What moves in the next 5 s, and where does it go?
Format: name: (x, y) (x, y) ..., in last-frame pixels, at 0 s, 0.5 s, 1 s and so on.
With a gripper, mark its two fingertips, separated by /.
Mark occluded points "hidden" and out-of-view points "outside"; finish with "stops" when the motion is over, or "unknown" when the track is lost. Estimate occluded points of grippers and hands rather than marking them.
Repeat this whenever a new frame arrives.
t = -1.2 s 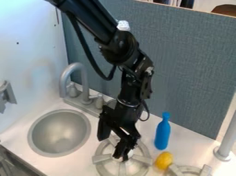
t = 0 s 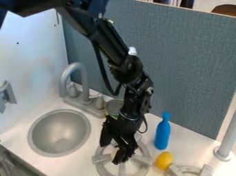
white egg: (119, 154) (119, 154) (119, 154) (129, 159) (145, 167) hidden hidden hidden hidden hidden hidden
black robot gripper: (104, 145)/(117, 163) (108, 148)/(120, 162) (113, 150)/(123, 162) (124, 155)/(135, 167) (140, 162)/(152, 175) (158, 168)/(170, 175) (175, 174)/(188, 175) (182, 175)/(196, 175) (172, 173)/(194, 175) (146, 152)/(168, 166) (145, 142)/(164, 158)

